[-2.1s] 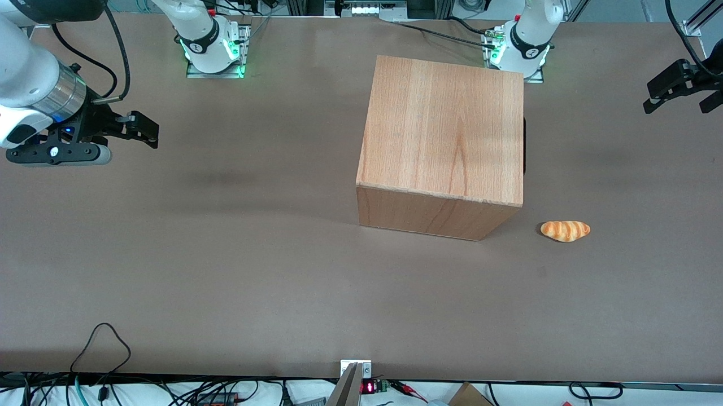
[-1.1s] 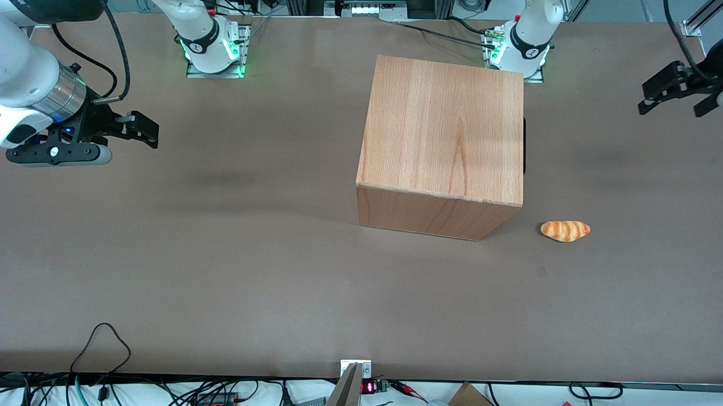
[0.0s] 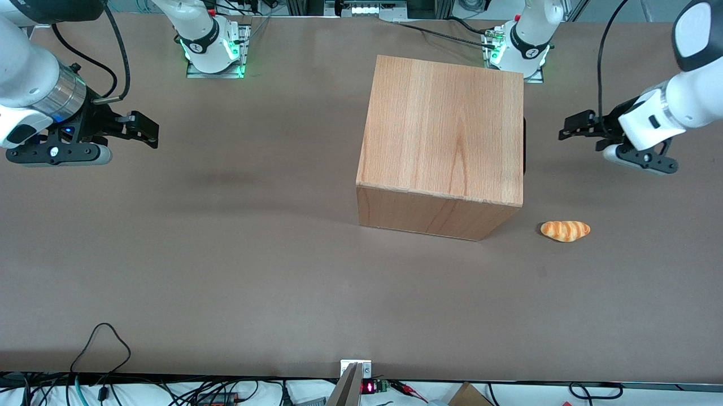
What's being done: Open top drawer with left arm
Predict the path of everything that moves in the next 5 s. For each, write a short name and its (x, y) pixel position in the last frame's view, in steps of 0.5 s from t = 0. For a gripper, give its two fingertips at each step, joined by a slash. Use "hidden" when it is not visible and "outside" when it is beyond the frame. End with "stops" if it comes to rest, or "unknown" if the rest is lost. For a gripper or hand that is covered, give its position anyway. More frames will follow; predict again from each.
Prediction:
wooden drawer with black handle: (458, 147) (458, 147) (458, 147) (458, 147) (458, 147) (458, 147) (460, 147) (465, 148) (482, 150) (498, 151) (514, 153)
right gripper: (560, 136)/(596, 148) (541, 145)/(572, 155) (530, 148)/(559, 157) (525, 150)/(551, 158) (524, 151)/(545, 158) (522, 149)/(533, 154) (523, 149)/(529, 154) (528, 152)/(532, 156) (545, 153)/(549, 157) (562, 154)/(566, 157) (580, 154)/(583, 158)

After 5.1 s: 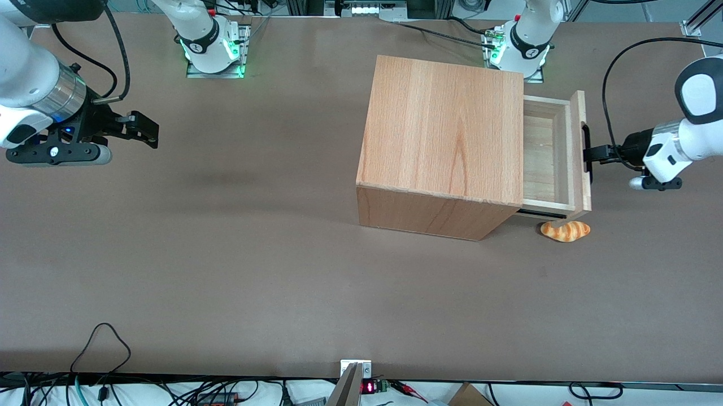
wooden drawer with black handle: (517, 153) (535, 155) (549, 157) stops
right gripper: (584, 155)/(587, 158) (603, 156)/(606, 159) (619, 158)/(623, 162) (633, 160)/(648, 165) (659, 157)/(688, 162) (669, 151)/(705, 157) (659, 145)/(702, 150) (649, 138)/(699, 143) (649, 125)/(704, 130) (655, 111)/(711, 116) (650, 112)/(708, 115)

